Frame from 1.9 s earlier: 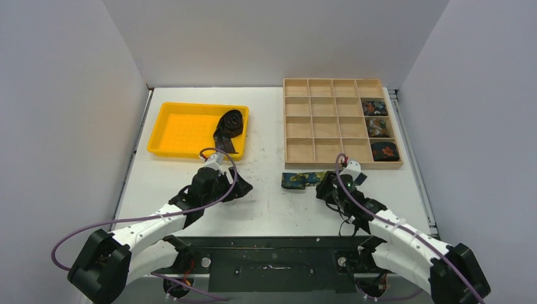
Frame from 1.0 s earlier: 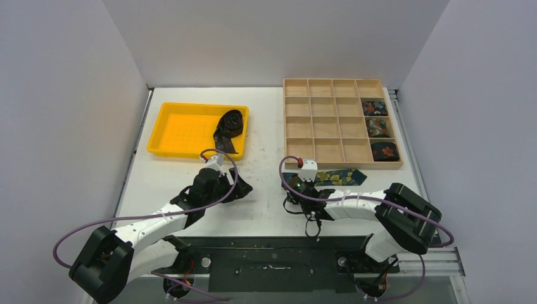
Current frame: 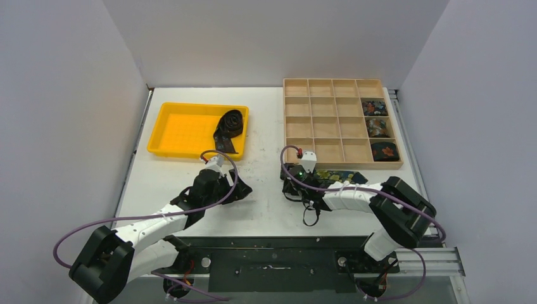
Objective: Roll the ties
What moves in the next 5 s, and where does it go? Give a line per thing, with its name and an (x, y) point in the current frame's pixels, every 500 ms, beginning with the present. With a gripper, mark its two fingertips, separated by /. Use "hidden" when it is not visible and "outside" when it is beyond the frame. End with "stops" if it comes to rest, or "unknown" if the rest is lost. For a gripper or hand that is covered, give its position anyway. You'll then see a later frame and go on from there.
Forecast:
dark floral tie: (322, 176) (319, 175) (317, 175) (317, 175) (317, 175) (317, 175) (315, 175) (304, 177) (282, 180) (260, 182) (257, 182)
robot's left gripper: (239, 193)/(252, 189) (233, 187)/(249, 177) (259, 172)/(275, 165) (269, 174)/(283, 167) (274, 171)/(288, 166) (283, 171)/(295, 168) (290, 173)/(294, 172) (285, 175)/(288, 175) (250, 183)/(254, 183) (228, 182)/(232, 183) (229, 181)/(233, 183)
robot's right gripper: (285, 183)/(295, 183) (293, 176)/(305, 176) (300, 171)/(309, 173) (298, 172)/(308, 173) (304, 172)/(313, 174) (304, 172)/(313, 175) (304, 172)/(312, 175) (305, 173)/(315, 176) (306, 180)/(317, 183) (310, 187)/(321, 189) (302, 194)/(312, 195)

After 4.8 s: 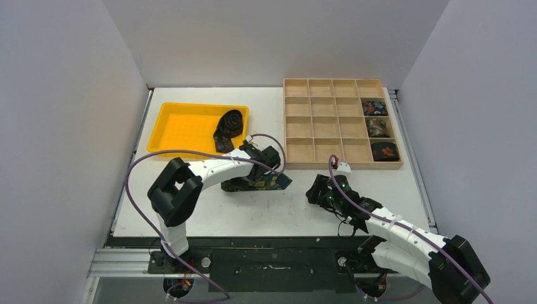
dark floral tie: (257, 182) (258, 183) (260, 183) (263, 182) (264, 181) (263, 181) (267, 180) (280, 180) (299, 180) (314, 181) (314, 180)
robot's left gripper: (226, 182)/(230, 184) (233, 182)/(237, 184) (241, 184)/(258, 190) (253, 183)/(272, 188) (255, 182)/(275, 187) (250, 176)/(272, 179) (227, 188)/(247, 187) (233, 186)/(252, 185) (249, 184)/(267, 184) (280, 192)/(290, 194) (295, 193)/(295, 193)
robot's right gripper: (307, 193)/(317, 195) (300, 194)/(310, 195) (300, 193)/(310, 195) (301, 192)/(311, 194) (302, 192)/(312, 193) (298, 185)/(307, 186) (281, 178)/(288, 178) (300, 180)/(306, 181) (330, 183)/(336, 186) (329, 171)/(341, 175) (330, 185)/(339, 188)

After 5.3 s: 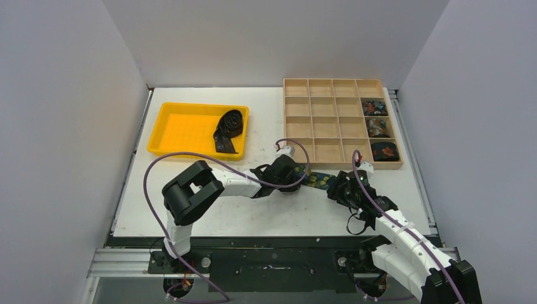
robot's left gripper: (301, 185)/(301, 185) (302, 186)/(302, 186) (274, 181)/(286, 181) (264, 169)/(275, 163) (269, 164)/(282, 160) (272, 174)/(285, 170) (277, 176)/(290, 173) (284, 172)/(297, 170) (291, 173)/(303, 171) (296, 177)/(302, 176) (293, 179)/(297, 179)
robot's right gripper: (328, 191)/(337, 195) (327, 190)/(337, 194) (316, 178)/(331, 183) (310, 163)/(323, 168) (300, 160)/(313, 163) (302, 163)/(313, 166) (306, 171)/(316, 174) (308, 173)/(317, 176) (309, 174)/(317, 177) (310, 175)/(318, 178) (312, 178)/(325, 183)

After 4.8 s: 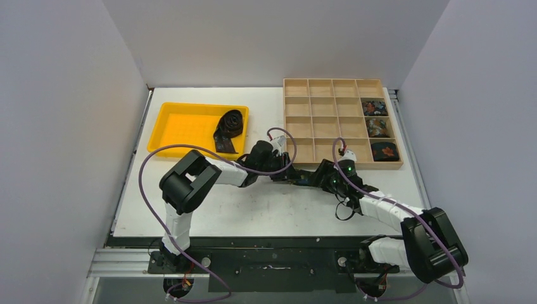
dark floral tie: (310, 178) (298, 179) (282, 177) (276, 176) (279, 176) (283, 175) (286, 176) (290, 176) (295, 176) (299, 176) (301, 177)
robot's left gripper: (297, 178)/(301, 178) (282, 179)/(287, 179) (262, 177)/(268, 178) (256, 173)/(262, 175) (258, 172)/(263, 174) (264, 170)/(276, 177) (271, 172)/(287, 181) (277, 170)/(294, 179) (287, 172)/(305, 181) (300, 166)/(318, 175) (306, 169)/(325, 178)
robot's right gripper: (310, 178)/(321, 182) (316, 177)/(330, 182) (316, 180)/(330, 184) (318, 182)/(333, 186) (319, 187)/(333, 191) (318, 193)/(332, 197) stops

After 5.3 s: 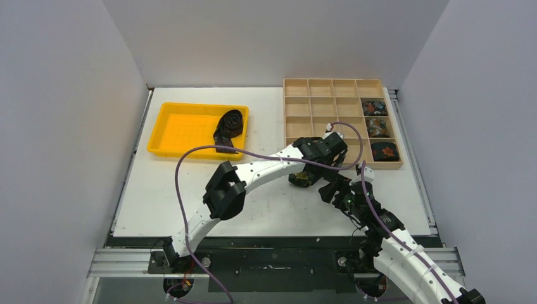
robot's left gripper: (312, 170)/(331, 178) (319, 171)/(338, 179) (319, 164)/(340, 172) (268, 161)/(290, 163) (266, 167)/(282, 164) (268, 175)/(283, 172) (269, 180)/(284, 178) (266, 186)/(281, 184) (266, 193)/(281, 192) (265, 194)/(280, 192) (261, 193)/(277, 191)
robot's right gripper: (320, 190)/(333, 195) (317, 189)/(330, 193) (316, 186)/(329, 189) (309, 182)/(322, 186) (306, 175)/(318, 181) (302, 173)/(313, 178) (300, 170)/(312, 175) (317, 179)/(322, 181) (315, 181)/(315, 181) (314, 175)/(314, 175) (311, 190)/(311, 190)

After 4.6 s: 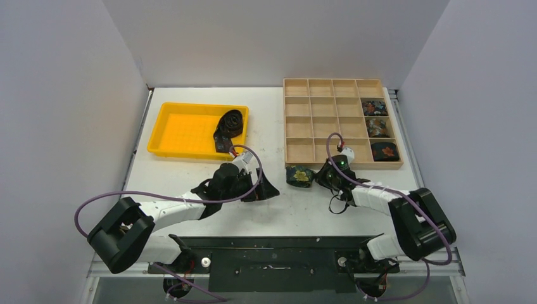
robot's left gripper: (265, 194)/(280, 193) (260, 191)/(276, 189) (258, 190)/(274, 187) (257, 191)/(273, 188) (257, 181)/(270, 174) (272, 181)/(284, 173) (282, 177)/(293, 168) (283, 179)/(294, 171) (260, 173)/(278, 166) (248, 173)/(263, 163) (271, 183)/(284, 175)
robot's right gripper: (316, 175)/(316, 176) (306, 199)/(306, 199) (298, 190)/(298, 190) (303, 186)/(303, 186) (309, 174)/(323, 178) (306, 168)/(317, 175) (302, 168)/(311, 176) (303, 168)/(313, 177) (312, 160)/(327, 166) (310, 156)/(327, 161) (303, 164)/(313, 168)

